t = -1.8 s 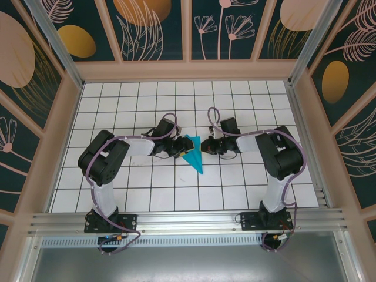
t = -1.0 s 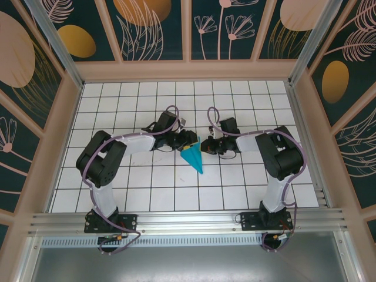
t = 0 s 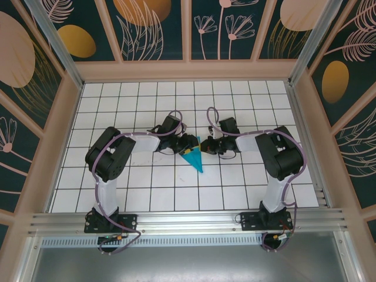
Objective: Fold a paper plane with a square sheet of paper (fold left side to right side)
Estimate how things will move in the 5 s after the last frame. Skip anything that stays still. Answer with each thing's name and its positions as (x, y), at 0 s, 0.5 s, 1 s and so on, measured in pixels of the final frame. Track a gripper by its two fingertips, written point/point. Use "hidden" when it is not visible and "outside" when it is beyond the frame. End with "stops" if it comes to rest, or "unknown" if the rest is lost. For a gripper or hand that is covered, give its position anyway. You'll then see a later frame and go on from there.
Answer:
robot's right gripper: (200, 150)/(200, 150) (201, 145)/(204, 146) (195, 147)/(197, 147) (198, 155)/(200, 156) (193, 160)/(195, 161) (194, 163)/(196, 164) (195, 165)/(197, 165) (196, 166)/(198, 166) (197, 167)/(199, 167) (198, 169)/(200, 169) (199, 172)/(201, 172)

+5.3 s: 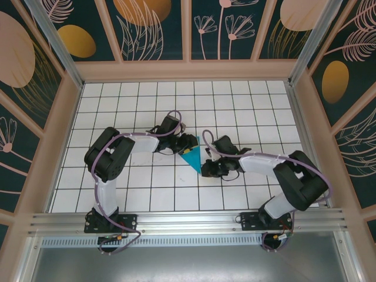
robot's left gripper: (191, 149)/(197, 145) (191, 149)/(197, 146) (191, 149)/(197, 145) (191, 149)/(198, 144) (183, 137)/(190, 132) (176, 129)/(183, 125) (192, 155)/(197, 152) (195, 158)/(200, 155) (194, 155)/(199, 151) (184, 143)/(190, 139) (194, 149)/(199, 146)
robot's right gripper: (202, 174)/(204, 174) (195, 164)/(197, 164) (196, 168)/(198, 168) stops

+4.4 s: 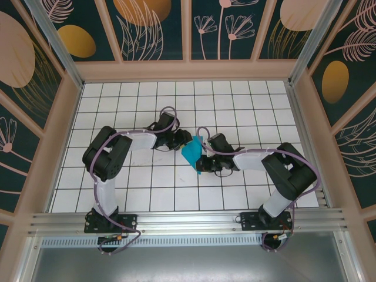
robot's left gripper: (186, 144)/(191, 140) (190, 147)/(195, 143) (196, 156)/(201, 153) (196, 157)/(199, 155) (191, 147)/(195, 144) (190, 139)/(194, 136) (182, 129)/(187, 125) (168, 122)/(175, 117) (175, 141)/(182, 136) (180, 142)/(186, 137) (185, 140)/(191, 135)
robot's right gripper: (197, 168)/(198, 168) (197, 168)/(198, 168) (197, 168)/(197, 168) (197, 168)/(197, 168) (196, 168)/(196, 168) (196, 167)/(196, 167) (195, 167)/(196, 166) (199, 142)/(206, 142) (198, 148)/(203, 149) (198, 147)/(198, 147) (196, 142)/(196, 142)

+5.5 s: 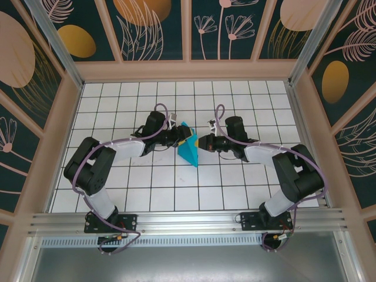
blue paper: (189, 145) (189, 144) (190, 142) (191, 136) (193, 131) (195, 131) (195, 131) (196, 131) (197, 131) (201, 139) (201, 145)
robot's left gripper: (188, 138)/(192, 134) (189, 137)/(191, 135) (190, 137)/(191, 136) (192, 128)/(192, 128) (194, 125)/(194, 125) (195, 123)/(195, 123) (195, 124)/(195, 123) (193, 126)/(195, 123) (166, 119)/(174, 115) (131, 117)/(141, 111) (127, 119)/(138, 113)
robot's right gripper: (195, 144)/(195, 144) (196, 143)/(196, 143) (198, 142)/(200, 143) (201, 147)/(208, 152) (193, 147)/(197, 154) (193, 143)/(195, 147) (196, 143)/(197, 145) (199, 146)/(200, 147) (207, 139)/(207, 139) (213, 151)/(213, 150) (210, 160)/(212, 154)

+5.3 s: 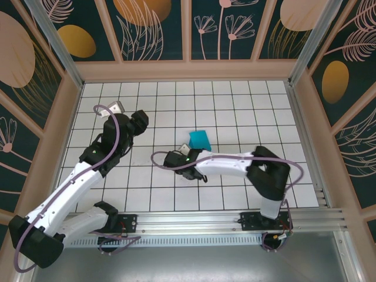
robot's left gripper: (131, 120)/(142, 114) (164, 129)/(174, 124) (186, 141)/(194, 136) (195, 135)/(197, 134) (194, 137)/(199, 135) (198, 137)/(198, 137) (198, 140)/(198, 140) (199, 139)/(199, 139) (197, 140)/(197, 140) (177, 136)/(185, 134) (183, 152)/(193, 154)
robot's right gripper: (196, 167)/(206, 155) (204, 144)/(221, 139) (219, 136)/(235, 138) (220, 142)/(232, 144) (220, 143)/(231, 146) (218, 146)/(226, 149) (214, 144)/(218, 147) (209, 145)/(212, 147) (210, 147)/(210, 147) (210, 148)/(210, 149) (204, 143)/(204, 143)

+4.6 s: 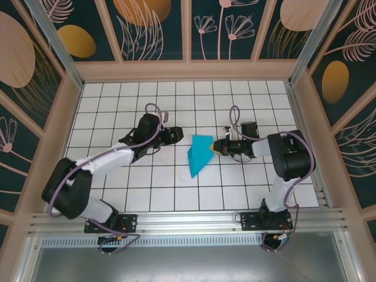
blue paper: (200, 153) (195, 150) stops
robot's left gripper: (173, 135)/(182, 133) (184, 157)/(195, 159) (189, 160)/(201, 164) (185, 161)/(197, 165) (186, 161)/(196, 165) (189, 161)/(199, 165) (191, 162)/(198, 165) (194, 163)/(197, 164) (193, 161)/(193, 161) (193, 160)/(194, 160) (196, 160)/(196, 160)
robot's right gripper: (210, 148)/(210, 148) (203, 143)/(203, 143) (202, 144)/(202, 144) (200, 145)/(201, 145) (201, 146)/(201, 147) (201, 147)/(202, 147) (201, 147)/(202, 148) (203, 144)/(206, 146) (211, 141)/(218, 145) (201, 151)/(208, 154) (195, 149)/(203, 152)

